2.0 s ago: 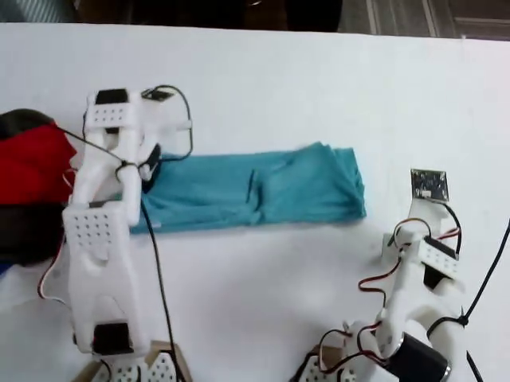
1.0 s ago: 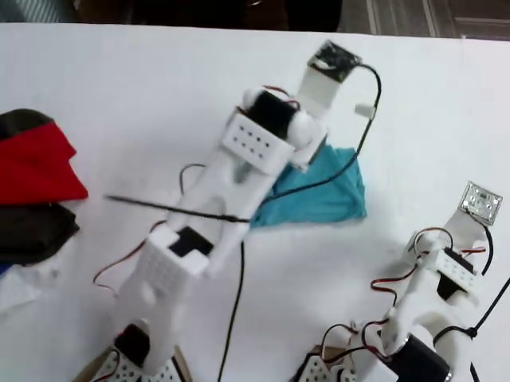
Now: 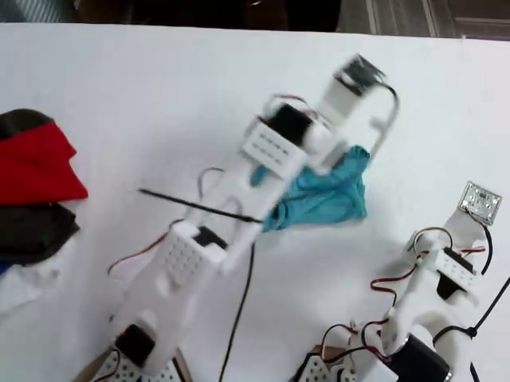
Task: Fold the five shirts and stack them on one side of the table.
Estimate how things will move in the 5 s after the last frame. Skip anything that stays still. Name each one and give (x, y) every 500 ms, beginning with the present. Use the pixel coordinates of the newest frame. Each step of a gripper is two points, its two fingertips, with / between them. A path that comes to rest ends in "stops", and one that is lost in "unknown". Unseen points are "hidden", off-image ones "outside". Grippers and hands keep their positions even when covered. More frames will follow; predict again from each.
teal shirt: (308, 186) (309, 187) (310, 188) (310, 188) (312, 193) (314, 200) (314, 200) (314, 200) (314, 200) (312, 200) (308, 199)
left gripper: (311, 170)/(296, 158) (301, 186)/(288, 175) (299, 198)/(287, 188) (309, 190)/(299, 182) (307, 190)/(298, 181) (323, 200)/(313, 190) (302, 188)/(291, 178) (315, 198)/(305, 189) (272, 167)/(261, 160) (264, 171)/(254, 165) (245, 162)/(235, 158)

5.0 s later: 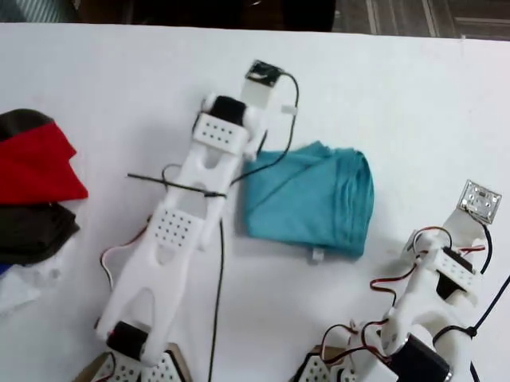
teal shirt: (308, 199) (307, 198) (306, 197) (305, 196) (305, 195) (296, 188) stops
left gripper: (245, 162)/(235, 158) (253, 167)/(243, 162) (261, 172)/(252, 166) (256, 168)/(247, 163) (252, 166)/(243, 161) (241, 162)/(233, 158) stops
right gripper: (426, 257)/(434, 263) (426, 257)/(434, 263) (426, 257)/(434, 263) (429, 241)/(438, 246) (402, 204)/(422, 208) (343, 199)/(369, 197) (331, 203)/(351, 200) (330, 203)/(349, 200) (330, 204)/(347, 200) stops

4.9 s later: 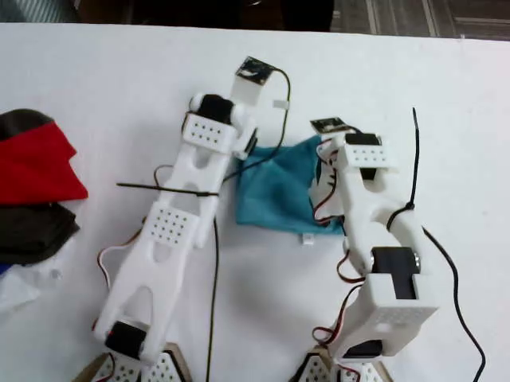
left gripper: (241, 162)/(233, 158) (241, 162)/(233, 158) (241, 162)/(233, 158) (241, 162)/(233, 158) (241, 162)/(233, 158) (244, 163)/(232, 157) (251, 162)/(227, 155) (252, 160)/(224, 152) (250, 160)/(222, 152) (245, 158)/(217, 150) (244, 158)/(216, 150)
right gripper: (330, 204)/(347, 201) (319, 199)/(336, 196) (319, 200)/(335, 197) (320, 199)/(331, 197) (328, 197)/(335, 196) (342, 193)/(349, 193) (354, 193)/(362, 194) (358, 199)/(369, 200) (355, 203)/(373, 205) (360, 203)/(379, 205) (357, 190)/(378, 193)

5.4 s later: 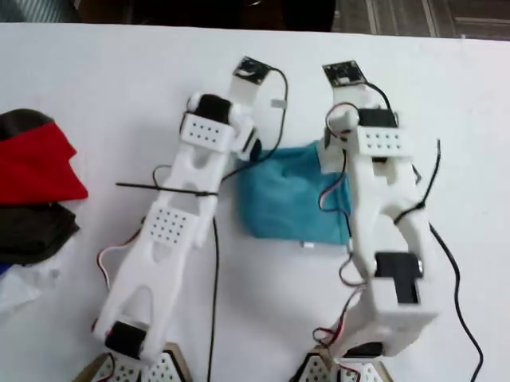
left gripper: (252, 165)/(226, 156) (248, 163)/(221, 154) (245, 160)/(218, 152) (250, 160)/(223, 150) (263, 175)/(239, 163) (266, 204)/(245, 190) (264, 216)/(245, 202) (252, 205)/(233, 193) (241, 195)/(221, 184) (237, 197)/(219, 187) (237, 202)/(220, 192)
right gripper: (337, 166)/(360, 164) (347, 168)/(366, 168) (360, 159)/(380, 160) (372, 165)/(394, 167) (376, 183)/(398, 186) (386, 184)/(408, 189) (384, 182)/(406, 186) (365, 173)/(386, 176) (346, 165)/(366, 166) (343, 159)/(361, 160) (343, 147)/(361, 148)

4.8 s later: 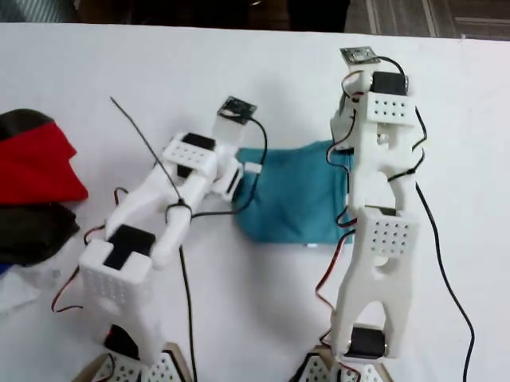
teal shirt: (298, 193) (298, 193) (299, 195) (300, 194) (301, 186) (303, 182) (304, 182) (304, 182) (307, 181) stops
right gripper: (345, 153)/(363, 154) (339, 139)/(359, 139) (336, 158)/(356, 158) (340, 156)/(355, 156) (330, 143)/(341, 142) (336, 138)/(349, 138) (336, 151)/(352, 151) (334, 168)/(352, 168) (346, 155)/(364, 155) (345, 147)/(364, 148) (342, 143)/(361, 144)

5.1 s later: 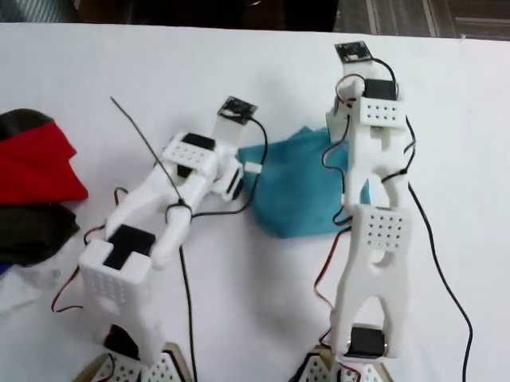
teal shirt: (308, 181) (308, 181) (310, 175) (312, 170) (312, 170) (312, 170) (312, 170) (309, 173) (304, 177) (302, 178) (357, 163)
left gripper: (237, 202)/(220, 192) (237, 202)/(220, 192) (237, 202)/(220, 192) (237, 202)/(220, 192) (237, 202)/(220, 192) (237, 202)/(220, 192) (237, 202)/(220, 192) (237, 202)/(220, 192) (231, 202)/(210, 191) (221, 201)/(199, 191) (215, 201)/(193, 191)
right gripper: (341, 142)/(360, 143) (347, 135)/(360, 136) (347, 128)/(356, 129) (343, 123)/(355, 124) (346, 129)/(363, 130) (356, 166)/(375, 169) (355, 149)/(373, 151) (344, 160)/(360, 161) (333, 165)/(344, 165) (336, 165)/(345, 166) (395, 156)/(403, 159)

